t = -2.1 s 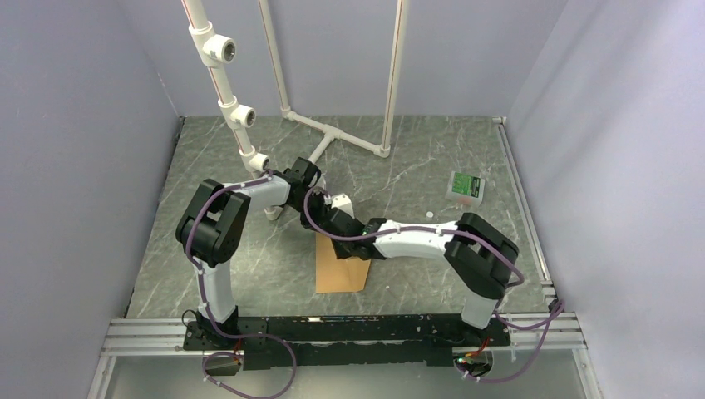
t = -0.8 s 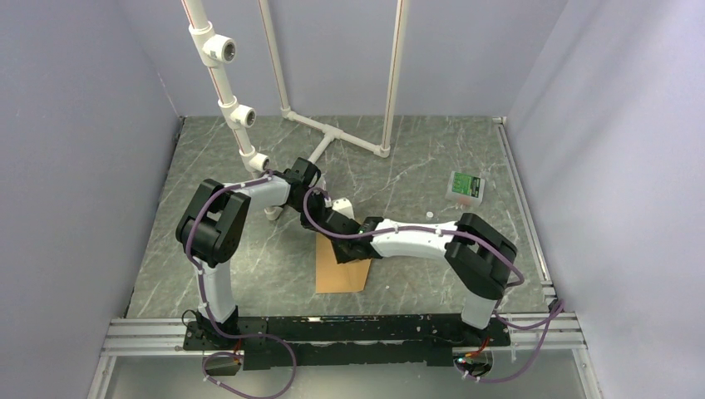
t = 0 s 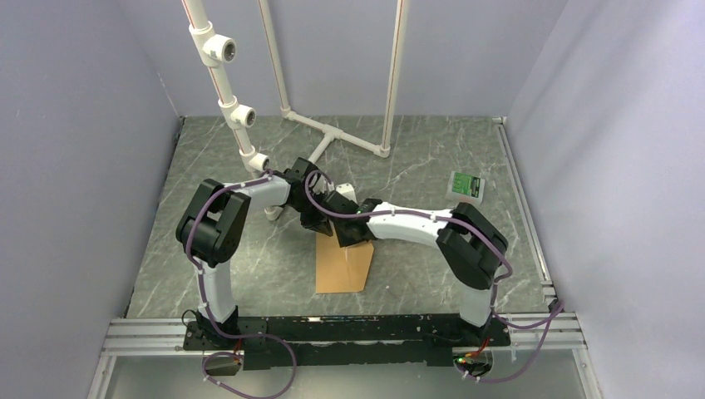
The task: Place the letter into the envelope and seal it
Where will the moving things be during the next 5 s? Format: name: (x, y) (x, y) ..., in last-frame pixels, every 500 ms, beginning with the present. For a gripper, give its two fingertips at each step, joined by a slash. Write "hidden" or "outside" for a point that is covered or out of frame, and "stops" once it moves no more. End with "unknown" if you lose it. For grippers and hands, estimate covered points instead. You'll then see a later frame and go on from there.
green and white glue stick: hidden (380, 228) (407, 234) (422, 228) hidden hidden hidden (430, 222) stops
robot's left gripper: (331, 235)/(331, 235) (334, 239)/(335, 239) (337, 231)/(347, 234) (327, 238)/(342, 244) (313, 248)/(330, 255) (319, 259)/(323, 260) (320, 265)/(322, 265) stops
robot's right gripper: (345, 240)/(351, 238) (375, 226)/(381, 227) (400, 231)/(404, 235) (415, 222)/(419, 227) (421, 218)/(431, 233) (423, 235)/(426, 239) (396, 257)/(398, 259) (362, 253)/(363, 254) (349, 254)/(350, 254) (344, 257)/(345, 258) (340, 259)/(341, 259)

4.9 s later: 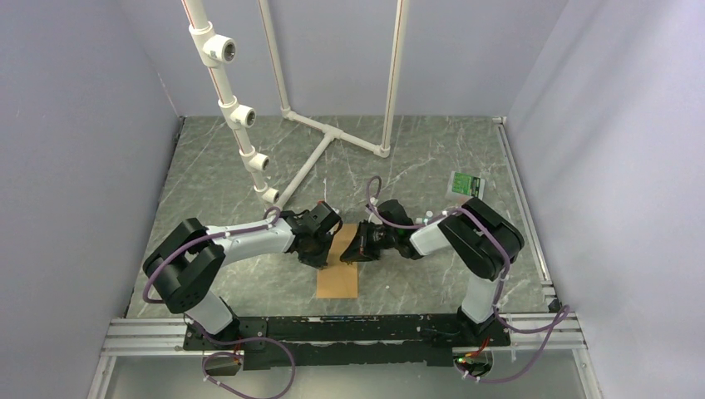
robot's right gripper: (340, 259)/(341, 259) (338, 259)/(339, 259) (340, 265)/(340, 265) (341, 266)/(341, 266) (338, 257)/(338, 257) (339, 252)/(339, 252) (346, 241)/(346, 241) (339, 248)/(339, 248) (339, 256)/(339, 256) (339, 259)/(339, 259) (345, 277)/(345, 277)

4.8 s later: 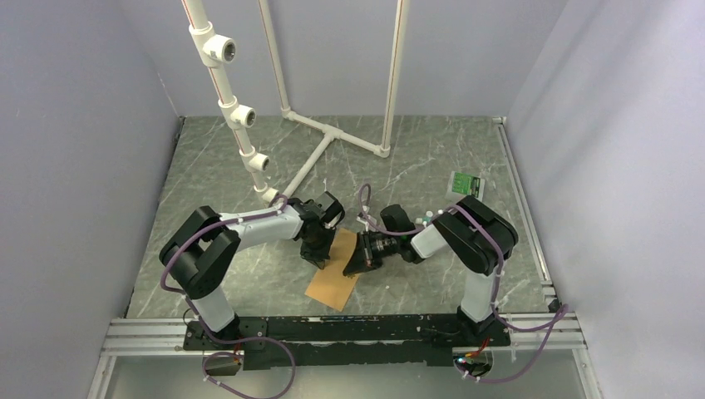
robot's left gripper: (322, 267)/(322, 267) (322, 267)/(322, 267) (322, 268)/(322, 268) (323, 267)/(323, 267) (312, 247)/(332, 249) (308, 258)/(330, 260) (304, 257)/(325, 258) (291, 236)/(315, 237) (292, 210)/(320, 213) (301, 208)/(328, 212) (302, 205)/(329, 209)
robot's right gripper: (344, 274)/(344, 274) (345, 277)/(345, 277) (336, 282)/(337, 282) (333, 284)/(333, 284) (356, 258)/(369, 259) (361, 276)/(378, 279) (343, 244)/(357, 247) (356, 215)/(372, 217) (427, 206)/(446, 212) (436, 216)/(449, 226) (437, 218)/(448, 228)

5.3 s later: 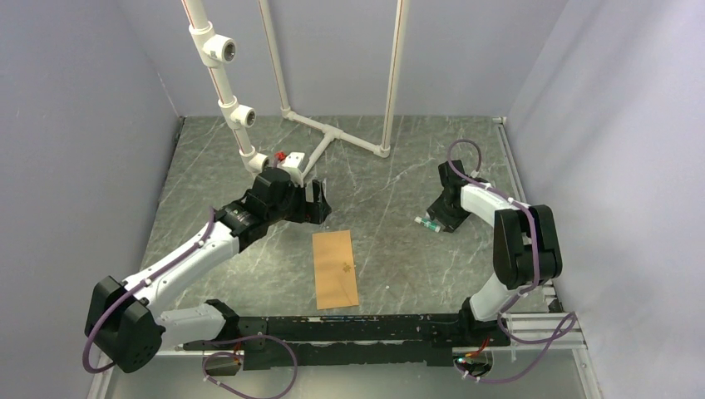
green and white glue stick: (427, 224) (426, 226) (424, 228) (422, 230) (420, 231) (412, 226) (393, 210) (374, 194) (369, 190) (365, 190) (364, 184)
robot's left gripper: (302, 204)/(329, 209) (301, 205)/(329, 210) (302, 206)/(329, 211) (302, 206)/(329, 211) (302, 205)/(329, 210) (304, 204)/(330, 209) (321, 203)/(344, 210) (352, 178)/(364, 190) (366, 175)/(369, 182) (369, 180)/(370, 183) (370, 181)/(370, 182)
robot's right gripper: (435, 219)/(446, 228) (429, 208)/(446, 215) (420, 219)/(437, 218) (417, 231)/(426, 229) (413, 233)/(423, 231) (418, 239)/(423, 238) (395, 217)/(398, 216) (369, 200)/(371, 197) (365, 198)/(365, 196) (360, 198)/(361, 196) (359, 198)/(360, 192)

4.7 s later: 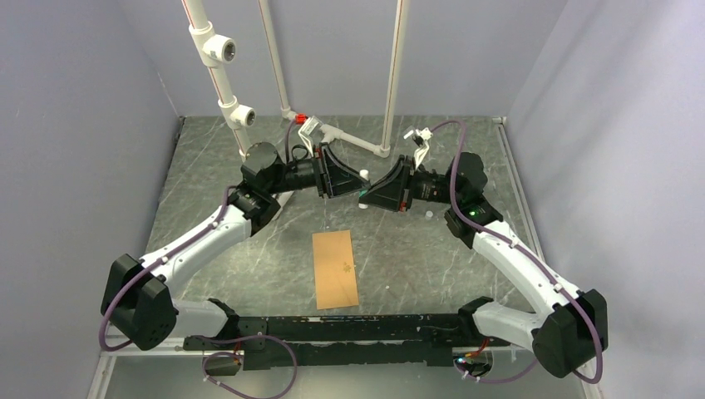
green and white glue stick: (363, 188) (365, 180) (364, 176) (362, 172) (362, 173) (362, 174) (360, 168) (356, 162) (351, 159) (351, 177) (351, 185)
robot's left gripper: (369, 182)/(370, 183) (370, 171)/(370, 172) (370, 168)/(370, 169) (365, 163)/(366, 164) (356, 159)/(358, 159) (365, 167)/(366, 168) (366, 167)/(366, 169) (359, 150)/(360, 151) (350, 147)/(352, 147) (356, 172)/(356, 174) (355, 178)/(354, 181)
robot's right gripper: (359, 197)/(360, 195) (360, 206)/(362, 200) (362, 198)/(362, 192) (358, 189)/(359, 186) (357, 182)/(361, 179) (362, 207)/(373, 191) (358, 192)/(360, 186) (355, 173)/(356, 171) (347, 170)/(362, 158) (353, 197)/(358, 184) (345, 209)/(345, 200)

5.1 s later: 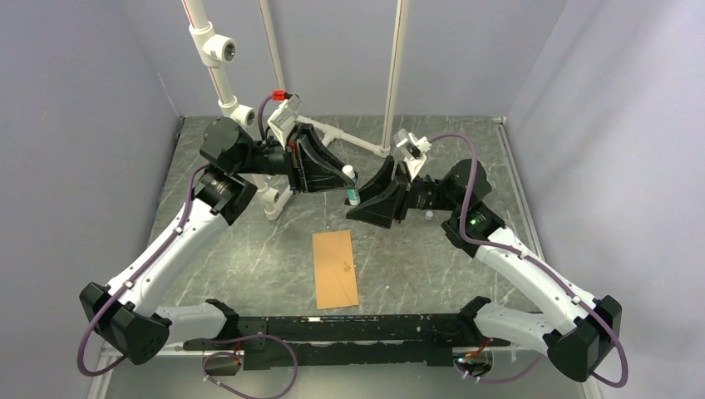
green and white glue stick: (351, 185) (351, 183) (348, 162) (349, 161) (351, 173) (351, 173) (350, 174) (349, 176) (342, 173) stops
robot's left gripper: (355, 178)/(355, 181) (356, 177)/(355, 180) (353, 156)/(354, 158) (350, 152)/(352, 152) (356, 169)/(356, 171) (356, 168)/(357, 171) (357, 162)/(358, 168) (356, 173)/(356, 175) (350, 169)/(351, 172) (350, 173)/(351, 177) (350, 176)/(351, 179)
robot's right gripper: (346, 213)/(345, 201) (345, 208)/(344, 202) (342, 183)/(344, 178) (346, 177)/(358, 167) (354, 194)/(360, 177) (349, 182)/(349, 180) (347, 177)/(347, 175) (354, 174)/(362, 162) (359, 148)/(377, 151) (349, 163)/(363, 167) (347, 169)/(351, 170)

